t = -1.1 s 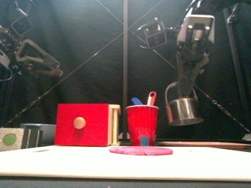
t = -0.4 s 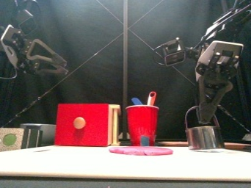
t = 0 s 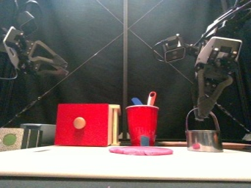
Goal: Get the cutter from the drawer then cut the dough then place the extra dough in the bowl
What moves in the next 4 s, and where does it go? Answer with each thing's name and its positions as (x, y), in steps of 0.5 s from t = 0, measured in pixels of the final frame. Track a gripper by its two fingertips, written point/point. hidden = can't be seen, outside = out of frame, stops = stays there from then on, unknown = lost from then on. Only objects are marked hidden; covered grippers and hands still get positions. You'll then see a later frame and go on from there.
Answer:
robot's left gripper: (64, 72)/(63, 63) (78, 75)/(81, 67) (83, 83)/(86, 81) (101, 101)/(102, 102) (101, 108)/(101, 109) (100, 111)/(100, 111) (103, 113)/(103, 113) stops
robot's right gripper: (202, 102)/(197, 110) (145, 69)/(144, 81) (110, 74)/(111, 83) (98, 85)/(98, 86) (84, 97)/(84, 98) (79, 111)/(80, 112) (77, 112)/(78, 112) (80, 120)/(81, 120) (81, 121)/(82, 121)

